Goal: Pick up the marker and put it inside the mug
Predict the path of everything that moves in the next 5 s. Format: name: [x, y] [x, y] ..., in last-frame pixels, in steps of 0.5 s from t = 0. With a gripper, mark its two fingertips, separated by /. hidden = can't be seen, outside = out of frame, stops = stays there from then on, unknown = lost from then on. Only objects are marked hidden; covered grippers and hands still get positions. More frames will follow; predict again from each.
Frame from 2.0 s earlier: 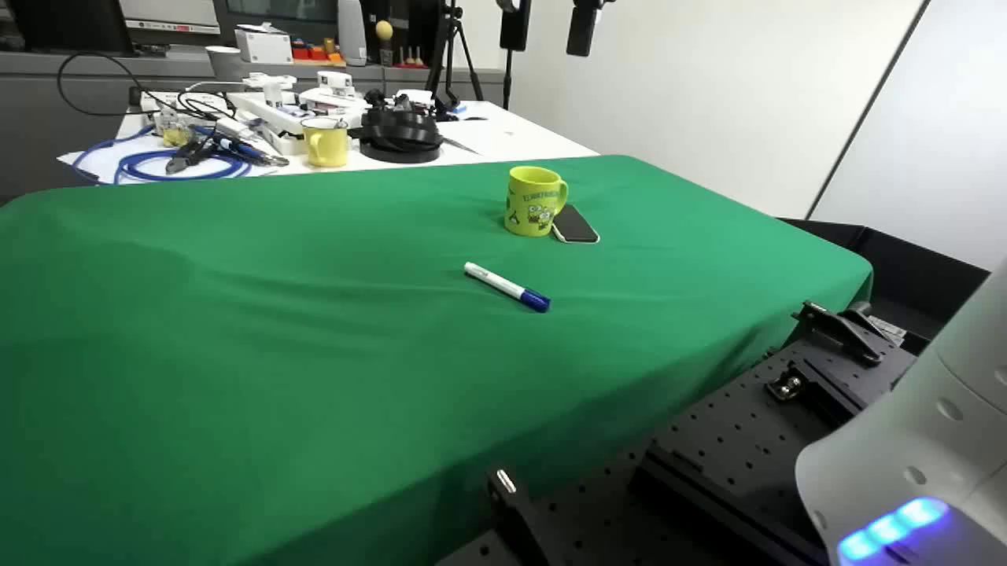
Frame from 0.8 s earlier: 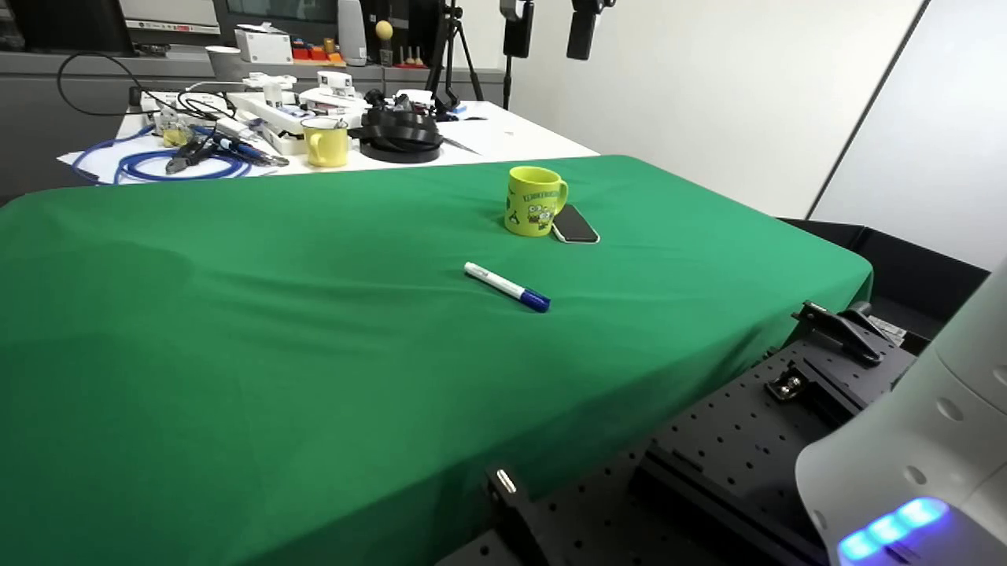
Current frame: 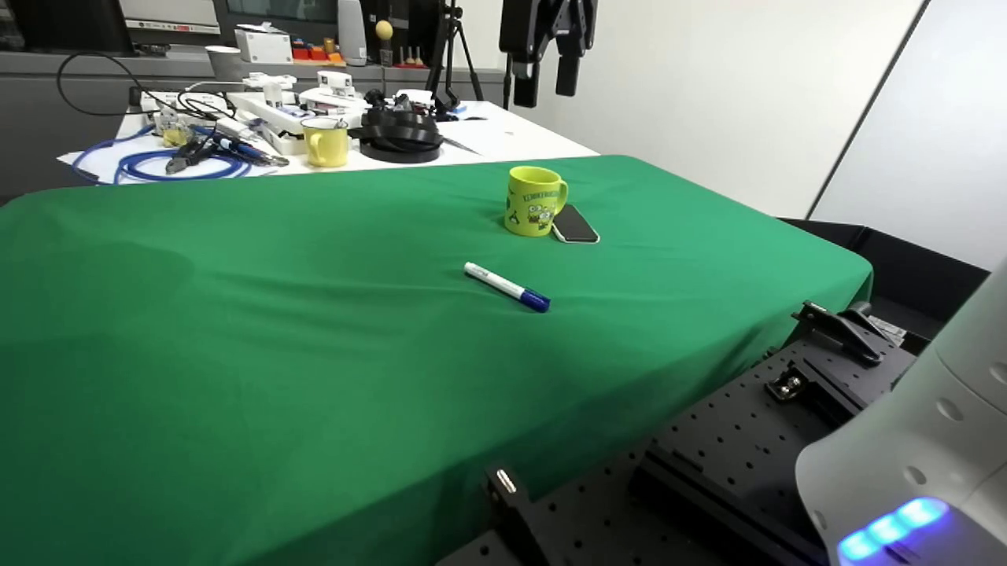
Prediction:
gripper: [562, 94]/[525, 105] [556, 97]/[521, 108] [550, 127]/[513, 141] [548, 194]/[509, 214] [553, 218]/[515, 240] [545, 233]/[508, 256] [534, 262]/[500, 288] [528, 272]/[496, 298] [519, 288]/[503, 302] [514, 294]/[508, 300] [529, 284]/[522, 289]

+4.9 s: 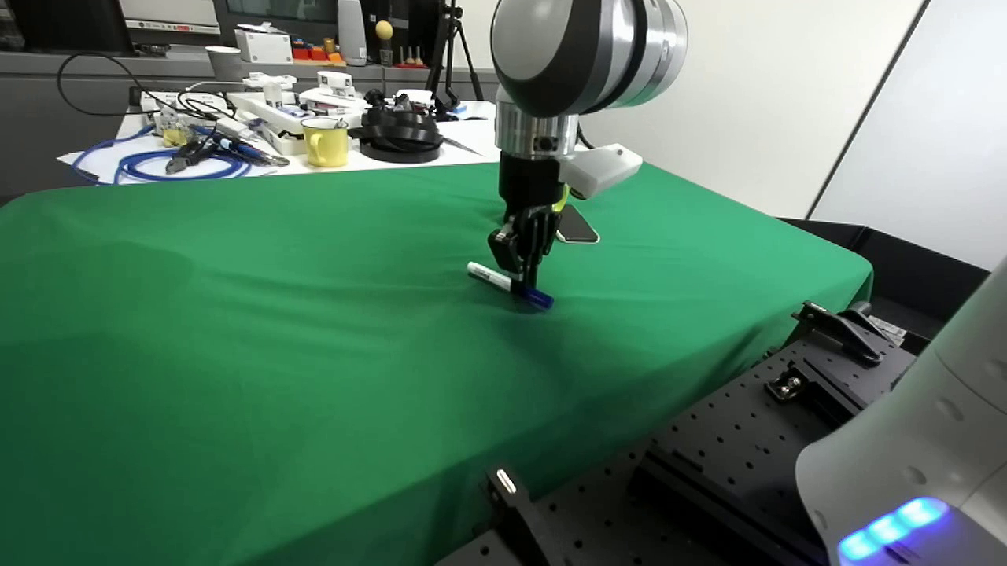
white marker with blue cap: [510, 285] [549, 266] [573, 228] [557, 168] [519, 137] [507, 131] [506, 132] [505, 133] [505, 134] [507, 132] [514, 127]
gripper: [525, 286]/[518, 291] [562, 269]/[553, 271] [585, 230]/[575, 229] [567, 171]/[556, 165] [526, 142]/[516, 134] [514, 136]/[505, 127] [512, 136]/[503, 128] [511, 137]/[502, 129] [511, 138]/[502, 129] [512, 139]/[503, 131] [526, 136]/[518, 128]

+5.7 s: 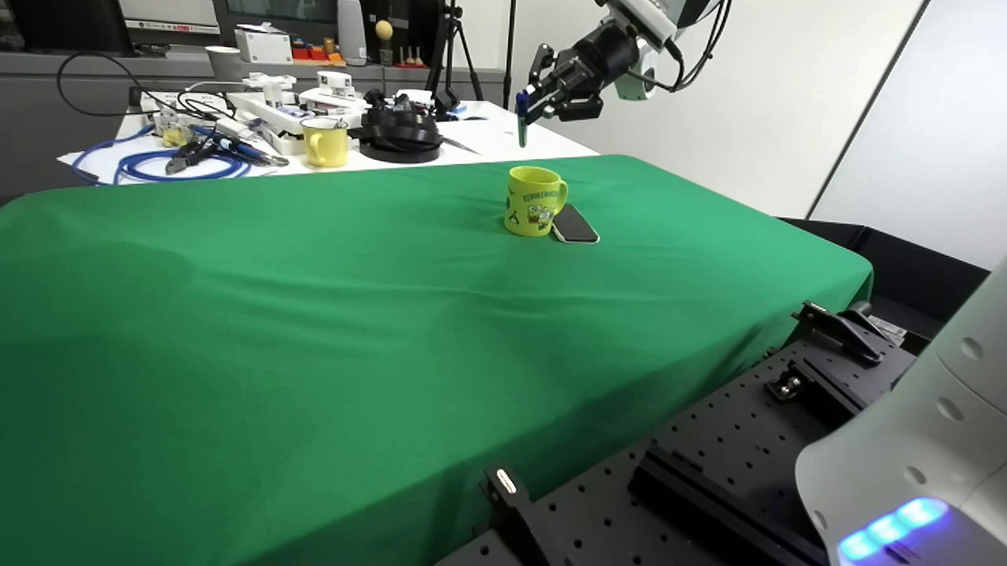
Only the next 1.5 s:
white marker with blue cap: [522, 119] [524, 127] [527, 141] [527, 153]
gripper: [527, 122]/[519, 114] [528, 130]/[521, 122] [531, 144]/[524, 136] [531, 154]/[524, 147]

